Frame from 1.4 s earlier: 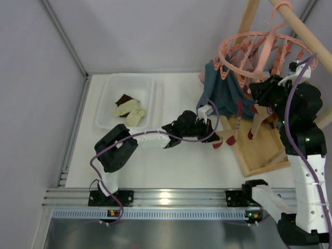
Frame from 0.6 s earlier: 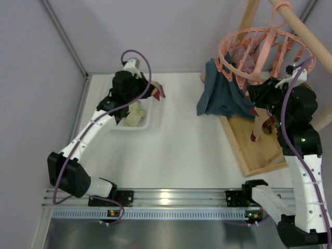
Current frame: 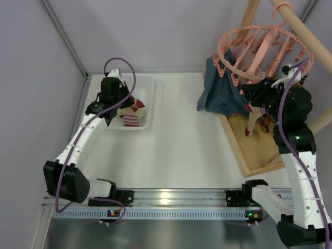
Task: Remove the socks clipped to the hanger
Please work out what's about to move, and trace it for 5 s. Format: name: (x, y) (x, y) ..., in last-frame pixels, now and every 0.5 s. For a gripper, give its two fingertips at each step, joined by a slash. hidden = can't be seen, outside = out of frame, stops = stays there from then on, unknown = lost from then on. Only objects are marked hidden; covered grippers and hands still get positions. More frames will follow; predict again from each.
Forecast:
beige striped sock with red toe: (256, 114) (255, 114) (254, 114) (253, 115) (252, 114) (250, 114) (247, 116) (231, 111) (202, 103) (218, 119) (223, 121)
tan argyle sock: (266, 115) (265, 115) (264, 115) (263, 115) (263, 114) (263, 113) hidden hidden (244, 118) (250, 110) (251, 111)
tan argyle sock: (272, 113) (271, 113) (270, 112) (269, 112) (269, 112) (269, 112) (271, 110) (271, 108) (256, 119) (259, 110) (260, 110)
brown sock with striped cuff: (298, 91) (298, 91) (298, 90) (299, 90) (299, 90) (299, 90) (296, 84) (294, 86) hidden hidden hidden
blue cloth: (226, 88) (226, 87) (227, 87) (226, 86) (225, 86) (224, 86) (224, 89) (231, 93) (234, 93) (231, 92) (229, 91)
pale pink cloth: (248, 59) (249, 58) (250, 58) (251, 58) (251, 58) (251, 58) (249, 60) (251, 65) (258, 74) (257, 71) (256, 69)
robot's left gripper: (133, 99)/(133, 99) (127, 104)/(141, 99) (136, 97)/(154, 95) (211, 125)/(225, 134) (243, 119)/(257, 131) (253, 119)/(253, 119) (252, 125)/(252, 126) (238, 125)/(238, 125) (201, 109)/(201, 110) (221, 139)/(221, 139) (229, 138)/(229, 138)
robot's right gripper: (243, 86)/(247, 86) (242, 86)/(245, 87) (240, 85)/(244, 86) (242, 86)/(245, 87) (240, 86)/(243, 86) (238, 87)/(246, 88) (232, 99)/(250, 102) (248, 97)/(269, 98) (245, 99)/(265, 100) (239, 98)/(256, 99) (236, 98)/(255, 100)

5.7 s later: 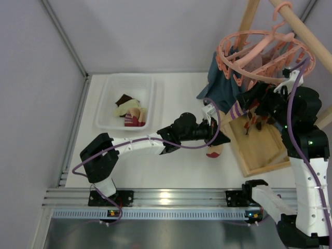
beige striped sock with red toe: (228, 121) (229, 120) (229, 119) (223, 127) (208, 130) (148, 108) (125, 101) (126, 107) (128, 109) stops
tan argyle sock: (252, 114) (265, 116) (254, 115) (257, 110) (255, 114) (256, 112) (256, 115) (256, 112) stops
tan argyle sock: (261, 112) (274, 113) (266, 112) (268, 111) (267, 111) stops
robot's left gripper: (230, 140)/(230, 140) (230, 140)/(230, 140) (230, 140)/(230, 140) (230, 141)/(230, 141) (216, 134)/(216, 134) (147, 92)/(148, 92) (127, 95)/(128, 95) (122, 106)/(137, 99) (174, 103)/(191, 108) (223, 124)/(238, 134) (241, 121)/(257, 133)
robot's right gripper: (238, 95)/(257, 98) (240, 85)/(259, 87) (242, 81)/(257, 83) (250, 81)/(253, 82) (250, 81)/(253, 82) (248, 83)/(250, 83) stops

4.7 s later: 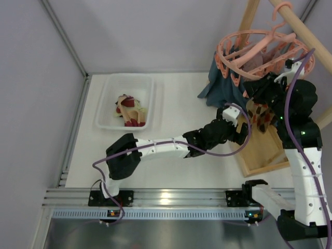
tan argyle sock: (254, 110) (256, 110) (255, 111) (244, 111) (244, 111) (242, 111) (239, 110) (238, 110) (222, 114) (180, 112) (132, 101)
tan argyle sock: (265, 113) (266, 113) (266, 113) (272, 111) (271, 112) (274, 112) (270, 112) (271, 112) (271, 112) (265, 113) (264, 113)
blue cloth: (228, 88) (228, 88) (227, 88) (229, 90) (232, 92) stops
pale pink cloth: (257, 64) (257, 64) (257, 64) (258, 64) (257, 69) (256, 72) (256, 72) (256, 73) stops
robot's left gripper: (233, 121)/(249, 131) (244, 122)/(260, 134) (254, 126)/(254, 126) (242, 124)/(242, 124) (239, 127)/(239, 127) (230, 125)/(230, 125) (226, 127)/(226, 127) (224, 125)/(224, 125) (223, 125)/(223, 125) (167, 100)/(167, 100) (128, 94)/(128, 94)
robot's right gripper: (246, 83)/(248, 83) (245, 83)/(248, 83) (245, 83)/(248, 84) (237, 91)/(253, 94) (259, 91)/(276, 93) (263, 94)/(280, 97) (263, 90)/(278, 94) (262, 85)/(272, 88) (268, 85)/(271, 86) (263, 86)/(266, 86) (255, 84)/(258, 85)

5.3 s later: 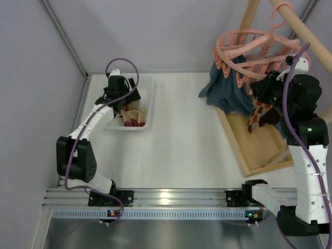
tan argyle sock: (258, 112) (263, 114) (262, 112) (262, 111) (260, 109) (257, 109) (254, 109) (251, 109) (248, 111) (243, 112) (237, 112)
robot's left gripper: (122, 101)/(138, 95) (166, 98)/(184, 101) (222, 118)/(238, 130) (243, 122)/(259, 135) (245, 125)/(259, 136) (242, 120)/(252, 127) (240, 123)/(242, 125) (236, 122)/(236, 122) (232, 117)/(232, 117) (227, 123)/(227, 123) (217, 124)/(217, 124)
robot's right gripper: (253, 84)/(257, 84) (251, 84)/(254, 84) (248, 84)/(250, 85) (247, 84)/(250, 85) (247, 85)/(250, 86) (248, 85)/(251, 86) (247, 85)/(250, 86) (247, 87)/(257, 89) (245, 98)/(264, 102) (267, 89)/(288, 94) (264, 90)/(279, 93)

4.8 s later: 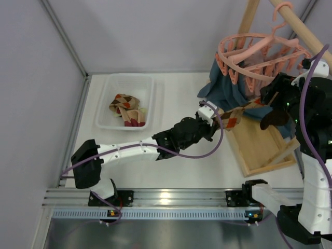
pink round clip hanger: (265, 56) (262, 56) (262, 56) (262, 55) (261, 55) (260, 55) (259, 54) stops
tan argyle sock: (240, 112) (236, 113) (236, 113) (215, 108) (160, 96) (125, 94) (125, 110) stops
brown sock with striped cuff: (274, 114) (275, 111) (272, 115) (274, 110) (273, 110) (270, 115) (267, 112) (264, 114) (261, 113) (259, 112) (258, 112)
robot's left gripper: (221, 123)/(221, 123) (214, 125)/(214, 125) (215, 127)/(215, 127) (214, 128)/(214, 128) (186, 112)/(186, 112) (131, 92)/(131, 92) (130, 106)/(139, 103) (164, 97)/(183, 99) (213, 116)/(229, 129) (233, 117)/(246, 132) (240, 115)/(252, 130)
robot's right gripper: (263, 89)/(279, 93) (267, 89)/(280, 93) (266, 86)/(274, 89) (271, 85)/(273, 86) (268, 86)/(271, 87) (265, 86)/(267, 87) (261, 86)/(264, 87) (256, 87)/(259, 87) (250, 87)/(253, 88) (244, 87)/(246, 87) (242, 87)/(244, 88)

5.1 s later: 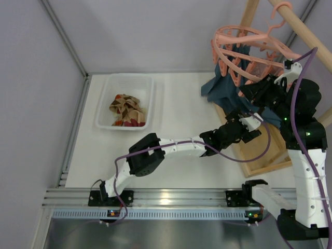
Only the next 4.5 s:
brown sock with striped cuff: (259, 112) (256, 111) (252, 113) (246, 114) (240, 110) (240, 112) (239, 116) (234, 123) (227, 128) (173, 108)
robot's left gripper: (240, 113)/(253, 128) (250, 119)/(254, 123) (246, 123)/(246, 123) (239, 121)/(239, 121) (230, 119)/(230, 119) (232, 122)/(232, 122) (234, 124)/(234, 124) (235, 124)/(235, 124) (230, 125)/(230, 125) (166, 93)/(166, 93)
robot's right gripper: (242, 87)/(244, 88) (243, 87)/(245, 88) (240, 92)/(249, 94) (252, 99)/(264, 101) (260, 99)/(272, 101) (257, 90)/(268, 92) (261, 84)/(269, 87) (262, 83)/(267, 85) (262, 84)/(266, 86) (261, 86)/(264, 87)

